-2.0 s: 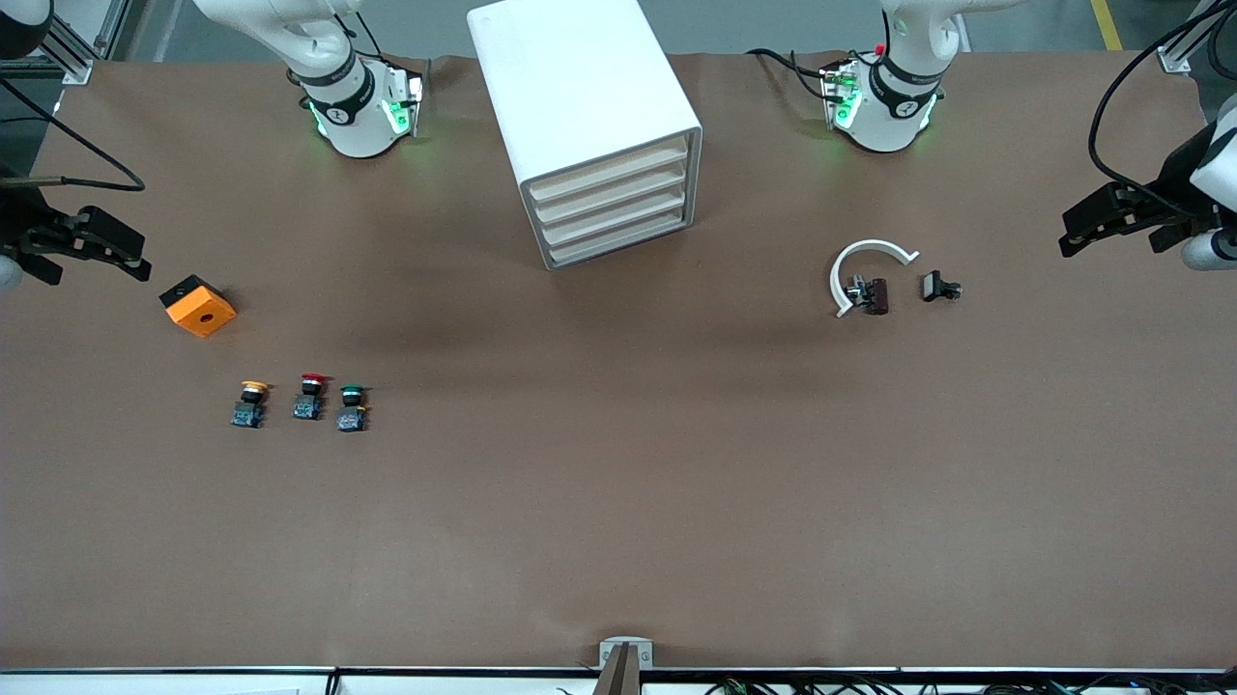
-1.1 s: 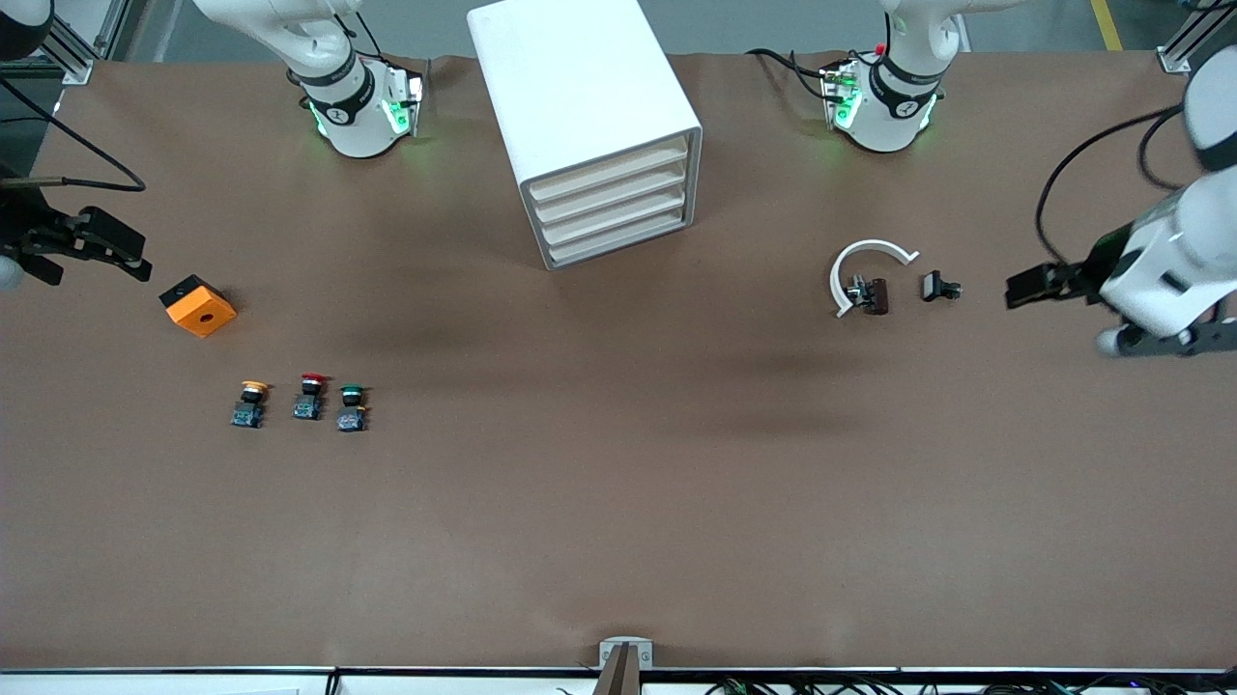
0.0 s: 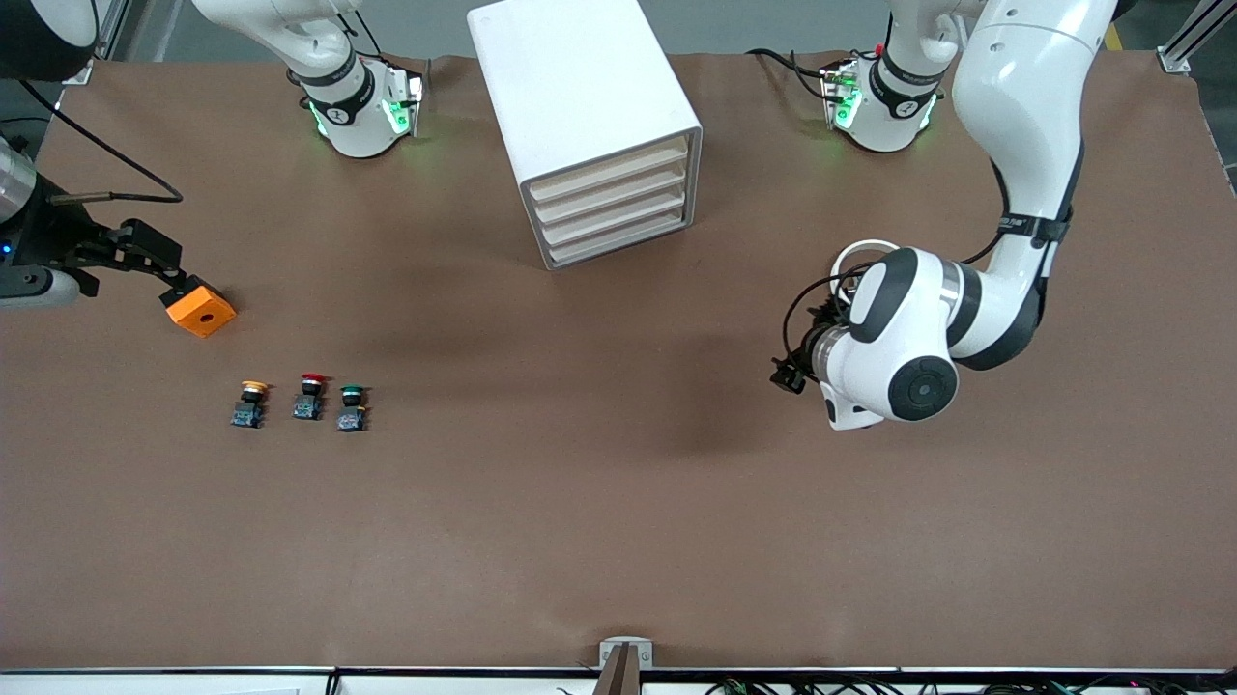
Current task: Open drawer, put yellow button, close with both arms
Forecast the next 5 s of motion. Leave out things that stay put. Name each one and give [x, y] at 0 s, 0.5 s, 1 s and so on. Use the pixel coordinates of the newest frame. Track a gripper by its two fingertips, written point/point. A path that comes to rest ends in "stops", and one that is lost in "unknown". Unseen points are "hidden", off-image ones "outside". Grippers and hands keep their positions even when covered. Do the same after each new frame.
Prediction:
yellow button: [251, 404] [251, 404] hidden hidden [251, 404] [251, 404] [251, 404] [251, 404] [251, 404] [253, 408] [330, 358]
white drawer: [595, 127] [595, 127] [595, 127] [595, 127] [595, 127] [595, 127] [600, 140] [615, 175] [625, 197] stops
robot's left gripper: [778, 359]/[811, 313] [708, 322]/[720, 272] [660, 271]/[661, 224] [641, 214]/[640, 177] [620, 190]/[618, 162] [608, 171]/[607, 153] [611, 165]/[610, 160] [633, 210]/[633, 206] [641, 229]/[641, 225] [655, 266]/[652, 238] [721, 328]/[718, 278]
robot's right gripper: [101, 289]/[180, 282] [125, 324]/[200, 318] [228, 403]/[293, 397] [285, 435]/[342, 431] [249, 437]/[305, 437] [156, 433]/[214, 434] [183, 427]/[237, 427] [208, 411]/[259, 410] [225, 407]/[262, 407] [240, 414]/[262, 413] [244, 400]/[269, 400]

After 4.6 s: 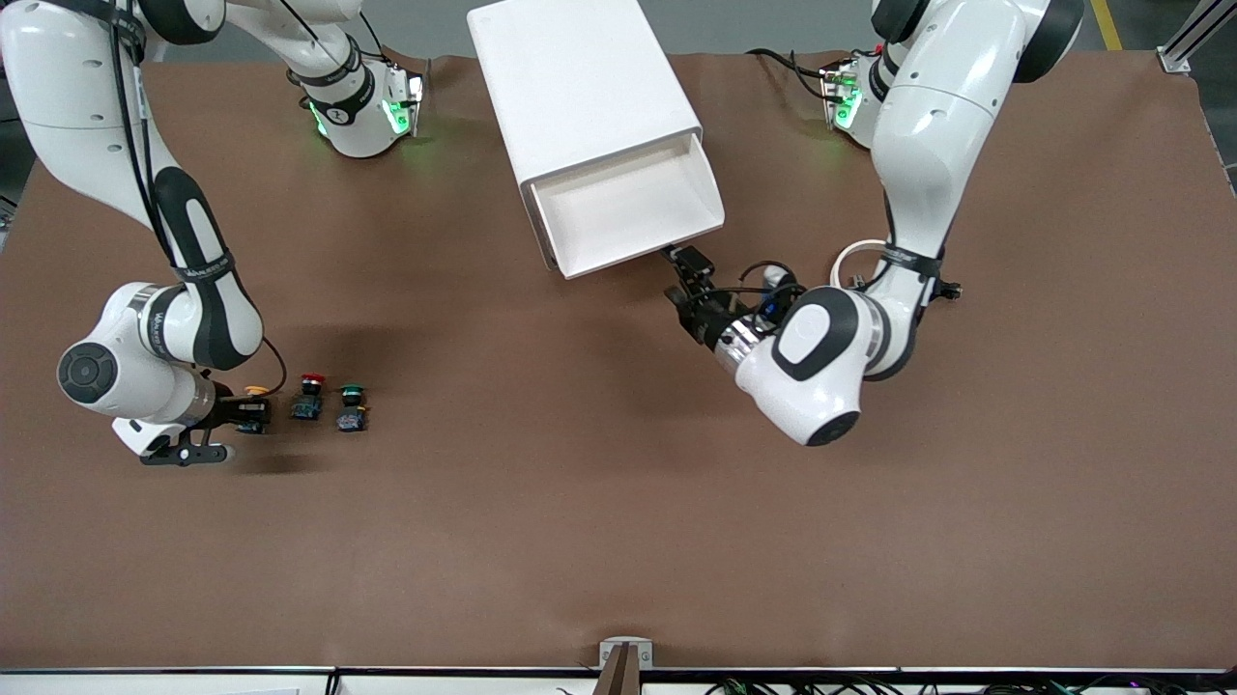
yellow button: [253, 409] [362, 337] [470, 265] [568, 208] [625, 214] [645, 206] [641, 214] [640, 214] hidden hidden hidden
white drawer: [626, 201] [626, 201] [626, 201] [626, 201] [626, 201] [626, 201] [626, 201] [625, 199] [622, 191] [617, 179] [603, 146]
robot's left gripper: [669, 287]/[665, 250] [743, 342]/[745, 289] [882, 384]/[906, 324] [925, 371]/[977, 325] [936, 367]/[1000, 339] [892, 350]/[952, 330] [823, 336]/[881, 321] [743, 326]/[798, 306] [670, 298]/[723, 279] [621, 244]/[673, 226] [595, 200]/[645, 179]
robot's right gripper: [242, 418]/[264, 417] [257, 375]/[283, 376] [387, 277]/[414, 288] [552, 204]/[573, 221] [609, 213]/[625, 232] [624, 199]/[641, 216] [618, 208]/[641, 236] [555, 250]/[583, 303] [418, 307]/[465, 348] [279, 353]/[342, 368] [207, 361]/[278, 365]

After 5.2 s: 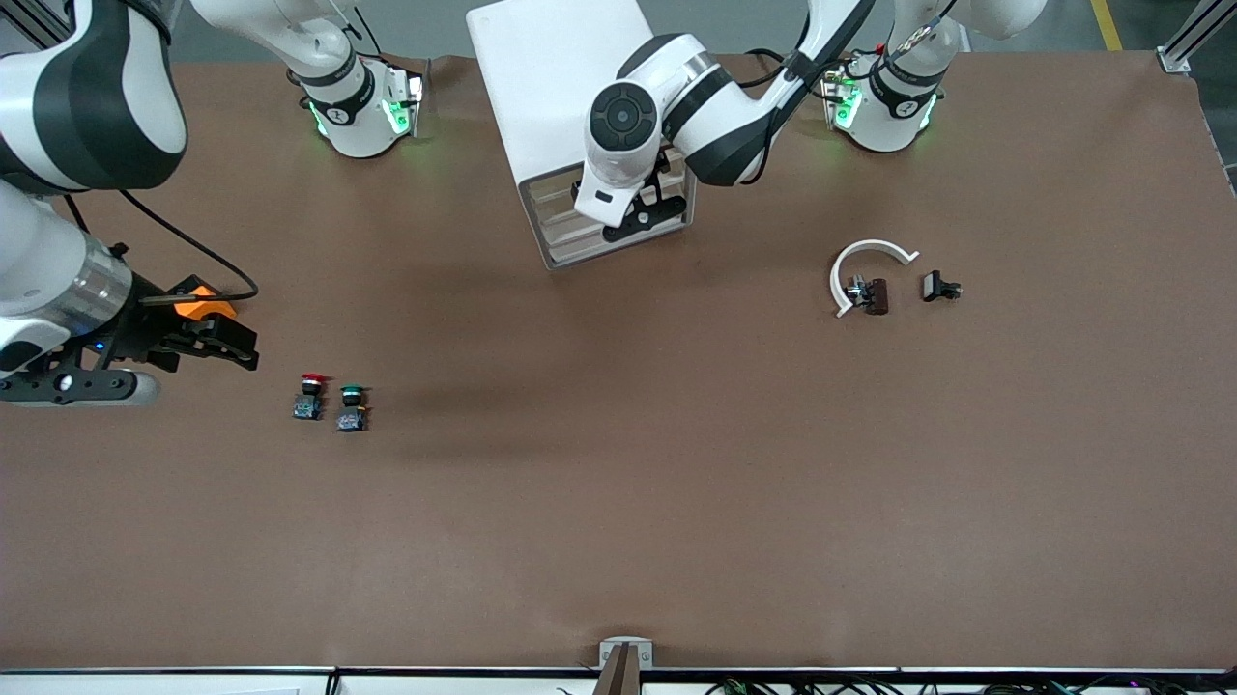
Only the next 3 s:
robot's left gripper: [593, 198]/[642, 176] [630, 264]/[676, 232] [769, 363]/[815, 323] [852, 365]/[910, 334] [912, 375]/[978, 352] [986, 320]/[1065, 310] [1038, 254]/[1121, 247]
robot's right gripper: [180, 364]/[253, 363] [162, 334]/[235, 331] [176, 310]/[245, 307] [146, 310]/[217, 309] [95, 309]/[166, 313] [69, 309]/[142, 315] [62, 310]/[136, 316]

